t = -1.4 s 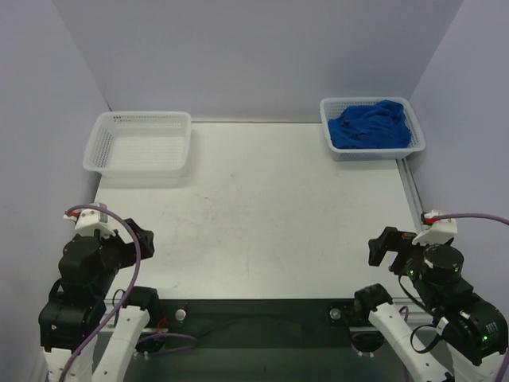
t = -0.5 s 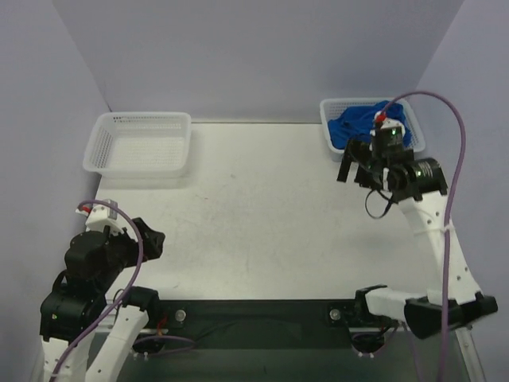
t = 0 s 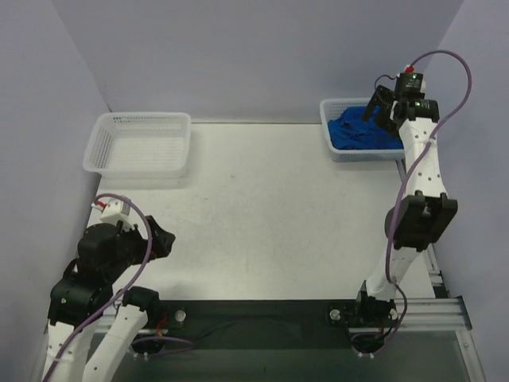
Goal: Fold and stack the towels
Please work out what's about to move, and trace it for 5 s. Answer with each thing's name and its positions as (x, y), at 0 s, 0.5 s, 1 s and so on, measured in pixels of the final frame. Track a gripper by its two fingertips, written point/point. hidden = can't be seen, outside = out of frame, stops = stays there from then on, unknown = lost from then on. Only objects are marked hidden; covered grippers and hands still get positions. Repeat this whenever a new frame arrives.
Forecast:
blue towel: (368, 123) (368, 123) (368, 123) (362, 112) (312, 120) (249, 201) (236, 234) (239, 246) (240, 255) (242, 254) (247, 250)
robot's left gripper: (147, 239)/(174, 232) (156, 227)/(182, 217) (157, 226)/(183, 216) (156, 226)/(182, 217) (156, 223)/(182, 217) (159, 230)/(185, 226) (168, 239)/(194, 232) (184, 230)/(208, 221) (191, 224)/(213, 215) (194, 219)/(214, 212) (207, 214)/(221, 209)
robot's right gripper: (365, 119)/(386, 128) (362, 135)/(377, 142) (364, 130)/(364, 130) (381, 61)/(381, 61) (313, 59)/(313, 59) (248, 192)/(248, 192) (244, 271)/(262, 254) (258, 215)/(270, 211) (251, 228)/(263, 222) (260, 229)/(260, 229) (274, 234)/(275, 234)

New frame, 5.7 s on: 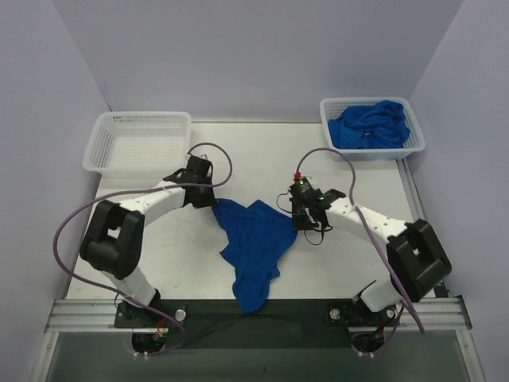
blue towel: (256, 246) (264, 233) (266, 235) (266, 235) (266, 235) (266, 232) (269, 220) (269, 229) (263, 227) stops
robot's left gripper: (213, 203)/(213, 203) (218, 187)/(220, 187) (194, 188)/(221, 186) (192, 215)/(213, 207) (205, 206)/(221, 201) (216, 205)/(219, 204) (214, 193)/(214, 193) (213, 211)/(213, 211) (205, 223)/(205, 223) stops
robot's right gripper: (294, 229)/(294, 229) (312, 238)/(313, 238) (295, 214)/(312, 212) (275, 194)/(286, 191) (268, 201)/(277, 199) (264, 203)/(269, 201) (279, 182)/(279, 182) (267, 204)/(279, 196) (269, 172)/(280, 167) (252, 179)/(261, 172) (243, 185)/(251, 179)

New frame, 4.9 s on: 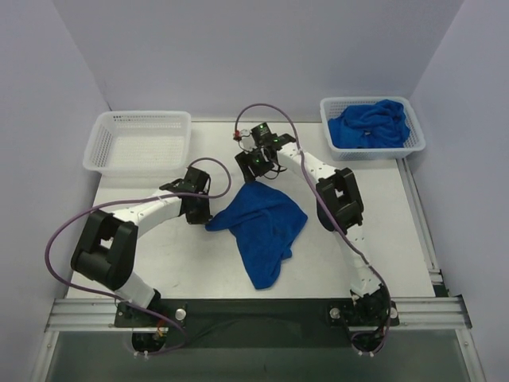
blue towel: (263, 228) (263, 228) (263, 228) (254, 191) (252, 142) (249, 127) (248, 127) (257, 121) (252, 115) (249, 152) (258, 175)
robot's left gripper: (207, 223)/(207, 223) (206, 224)/(206, 224) (205, 224)/(205, 224) (202, 152)/(202, 152) (191, 91)/(191, 91) (172, 64)/(172, 64) (166, 47)/(166, 47) (182, 30)/(182, 30) (154, 54)/(154, 54) (151, 58)/(151, 58) (194, 56)/(194, 56)
robot's right gripper: (245, 181)/(253, 174) (242, 185)/(248, 180) (248, 181)/(248, 181) (281, 126)/(281, 126) (309, 76)/(309, 76) (316, 62)/(316, 62) (322, 48)/(322, 48) (331, 28)/(331, 28) (343, 60)/(343, 60) (339, 61)/(339, 61) (320, 51)/(320, 51)

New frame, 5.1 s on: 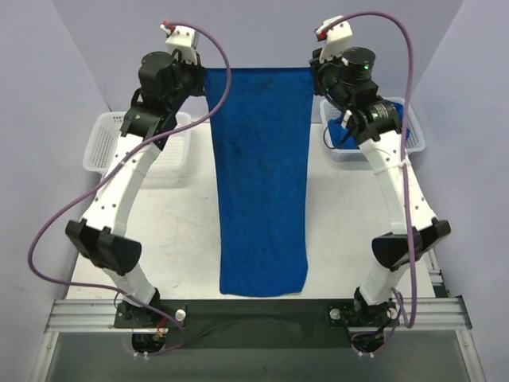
blue towel: (261, 181) (260, 156) (259, 145) (258, 159) (249, 151) (251, 162) (255, 179) (252, 177) (249, 173) (249, 184) (249, 185)
robot's left gripper: (200, 67)/(200, 67) (205, 75)/(205, 75) (201, 85)/(201, 85) (199, 104)/(199, 104) (154, 89)/(154, 89) (142, 73)/(142, 73) (181, 71)/(181, 71) (195, 90)/(195, 90) (199, 108)/(199, 108) (204, 158)/(204, 158) (201, 154)/(201, 154)
robot's right gripper: (313, 63)/(313, 63) (304, 73)/(304, 73) (310, 85)/(310, 85) (306, 105)/(306, 105) (335, 86)/(335, 86) (343, 70)/(343, 70) (314, 59)/(314, 59) (292, 86)/(292, 86) (290, 111)/(290, 111) (287, 151)/(287, 151) (289, 150)/(289, 150)

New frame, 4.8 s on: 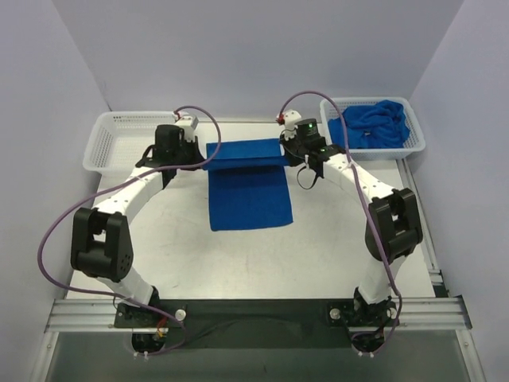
blue towel: (249, 185) (249, 186) (249, 187) (249, 187) (250, 193) (251, 197) (252, 201) (253, 203) (254, 204) (255, 205) (257, 209)
robot's left gripper: (202, 159)/(202, 159) (205, 168)/(205, 168) (209, 198)/(209, 198) (210, 202)/(210, 202) (207, 193)/(207, 193) (209, 211)/(209, 211) (206, 183)/(206, 183) (206, 216)/(206, 216) (211, 228)/(211, 228) (211, 215)/(211, 215) (212, 211)/(212, 211)
robot's right gripper: (287, 155)/(287, 155) (291, 167)/(291, 166) (289, 192)/(289, 192) (290, 194)/(290, 194) (292, 185)/(292, 185) (291, 206)/(291, 206) (296, 180)/(296, 180) (292, 214)/(292, 214) (293, 224)/(293, 224) (297, 210)/(297, 210) (302, 208)/(302, 208)

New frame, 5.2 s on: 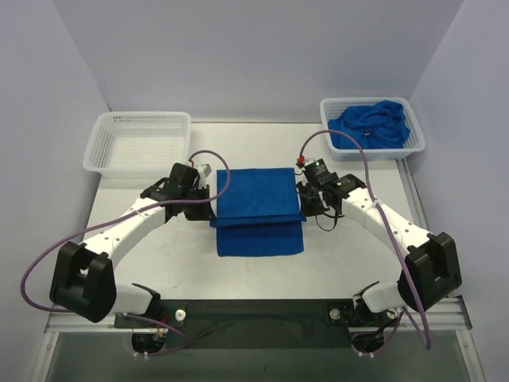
blue towel: (258, 212) (260, 215) (262, 221) (261, 222) (261, 222) (260, 223) (259, 221) (257, 213) (255, 205) stops
robot's left gripper: (213, 218)/(213, 218) (212, 206)/(212, 206) (214, 222)/(214, 222) (218, 243)/(218, 243) (207, 251)/(222, 250) (206, 240)/(226, 239) (221, 211)/(236, 211) (222, 194)/(239, 192) (210, 198)/(233, 197) (183, 226)/(208, 226) (179, 227)/(204, 226)
robot's right gripper: (302, 213)/(302, 213) (305, 203)/(305, 203) (305, 217)/(305, 217) (304, 242)/(304, 242) (307, 251)/(313, 250) (296, 242)/(304, 240) (295, 219)/(298, 218) (292, 203)/(295, 203) (276, 203)/(283, 201) (268, 223)/(272, 220) (267, 233)/(271, 229)

